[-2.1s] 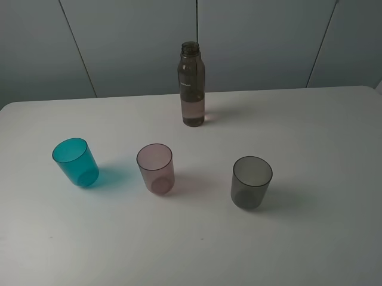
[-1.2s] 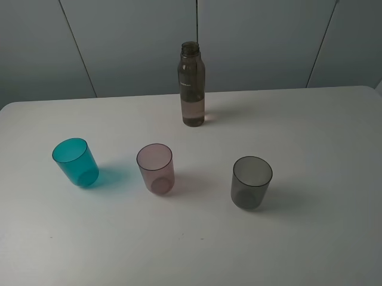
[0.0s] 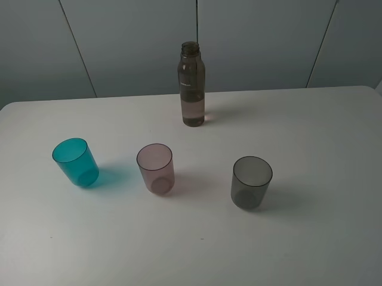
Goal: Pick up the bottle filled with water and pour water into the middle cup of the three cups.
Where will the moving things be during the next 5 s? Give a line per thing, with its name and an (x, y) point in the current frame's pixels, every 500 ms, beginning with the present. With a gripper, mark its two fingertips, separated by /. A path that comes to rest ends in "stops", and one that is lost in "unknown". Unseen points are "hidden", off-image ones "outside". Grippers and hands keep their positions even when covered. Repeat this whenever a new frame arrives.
black robot gripper: outside outside (303, 77)/(303, 73) (276, 90)/(276, 86) (231, 112)/(231, 108) (218, 108)/(218, 104) (206, 106)/(206, 103) (194, 108)/(195, 105) (187, 109)/(189, 106) stops

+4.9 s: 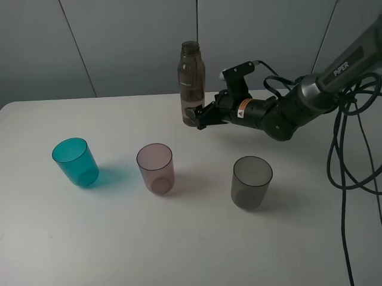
smoky brown transparent bottle: (192, 85) (192, 85) (192, 85) (192, 85) (192, 85) (191, 85) (188, 83) (183, 72) (183, 67) (186, 79) (182, 87)
black robot gripper: (185, 111)/(187, 108) (180, 105)/(194, 99) (174, 101)/(194, 91) (168, 99)/(189, 88) (165, 95)/(186, 84) (166, 94)/(185, 83) (169, 92)/(181, 84) (164, 85)/(176, 76) (164, 84)/(174, 71) (169, 96)/(176, 78) (167, 105)/(172, 81)

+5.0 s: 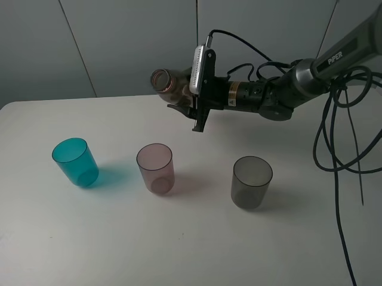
smoky brown transparent bottle: (182, 88) (178, 96) (177, 100) (175, 101) (173, 102) (171, 103) (170, 103) (168, 103) (167, 99) (165, 96) (164, 92)
black robot gripper: (167, 106)/(172, 81) (168, 110)/(164, 80) (169, 112)/(160, 80) (168, 111)/(157, 82) (167, 109)/(155, 84) (167, 106)/(154, 85) (167, 103)/(153, 86) (166, 99)/(151, 85) (165, 94)/(150, 81) (163, 89)/(148, 78) (162, 83)/(145, 74)

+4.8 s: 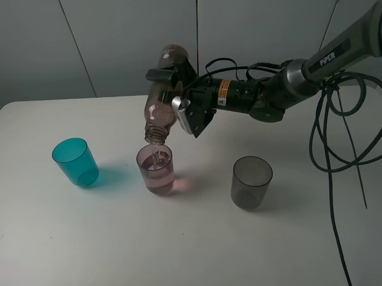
smoky brown transparent bottle: (164, 94) (162, 88) (161, 85) (161, 85) (173, 73) (195, 52) (229, 46) (243, 67) (244, 76) stops
black robot gripper: (162, 85)/(146, 76) (160, 77)/(143, 70) (159, 72)/(141, 69) (158, 71)/(140, 69) (165, 66)/(156, 63) (176, 58)/(184, 53) (206, 57)/(220, 52) (222, 75)/(235, 69) (224, 83)/(237, 77) (223, 88)/(237, 81) (223, 95)/(238, 88)

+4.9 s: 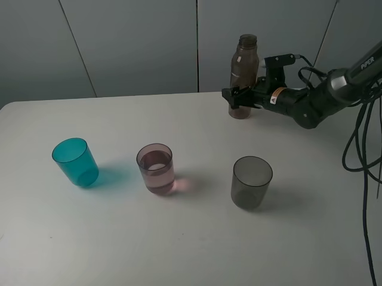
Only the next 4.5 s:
black robot gripper: (222, 92)/(238, 85) (230, 110)/(238, 105) (265, 71)/(267, 68) outside outside outside outside outside outside outside

